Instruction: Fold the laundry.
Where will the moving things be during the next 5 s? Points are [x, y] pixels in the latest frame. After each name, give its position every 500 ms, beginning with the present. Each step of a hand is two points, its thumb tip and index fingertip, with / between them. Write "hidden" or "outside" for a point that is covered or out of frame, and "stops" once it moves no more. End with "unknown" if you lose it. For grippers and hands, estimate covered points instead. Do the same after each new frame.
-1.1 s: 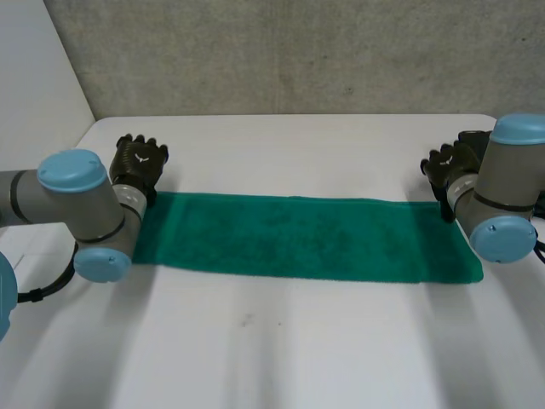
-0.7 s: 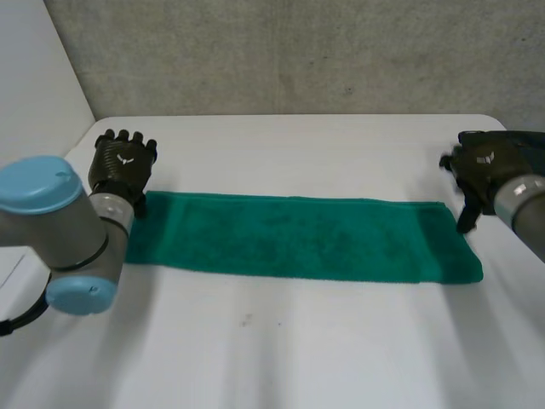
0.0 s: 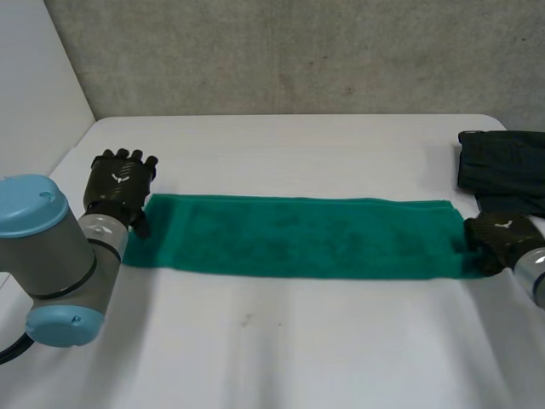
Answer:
green towel: [303, 237] [358, 252] [285, 251] [298, 254] [274, 258] [272, 260] [270, 263] [268, 265] [309, 245] [350, 225] [397, 198]
left robot hand: [144, 233]/[153, 159] [141, 232]/[149, 156] [141, 231]/[152, 153] [234, 258]/[264, 183] [172, 220]/[178, 137] [190, 220]/[204, 136] [209, 220]/[230, 134] [227, 220]/[256, 133] stops
right robot hand: [484, 270]/[470, 245] [481, 196]/[468, 177] [243, 285]/[194, 244] [392, 293]/[375, 266] [223, 285]/[203, 271] [247, 303]/[222, 269] [270, 321]/[242, 266] [294, 339]/[261, 264] [334, 300]/[310, 242] [375, 260]/[358, 220] [421, 208]/[410, 181]

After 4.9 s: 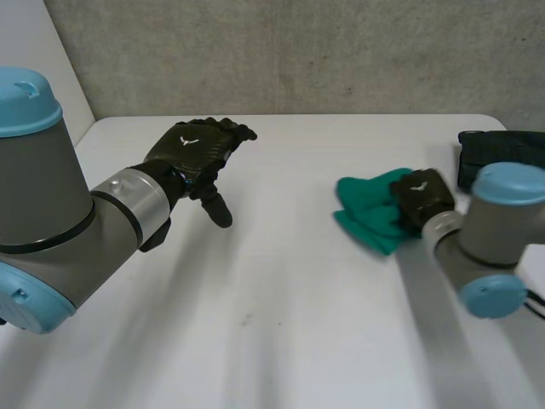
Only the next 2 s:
green towel: [383, 210] [470, 139] [535, 100] [528, 130] [515, 149]
left robot hand: [225, 222]/[254, 136] [256, 218]/[293, 126] [297, 231]/[342, 135] [305, 243]/[352, 149] [303, 245]/[350, 152]
right robot hand: [407, 228]/[397, 203] [450, 169]/[437, 138] outside outside [540, 162]/[532, 133]

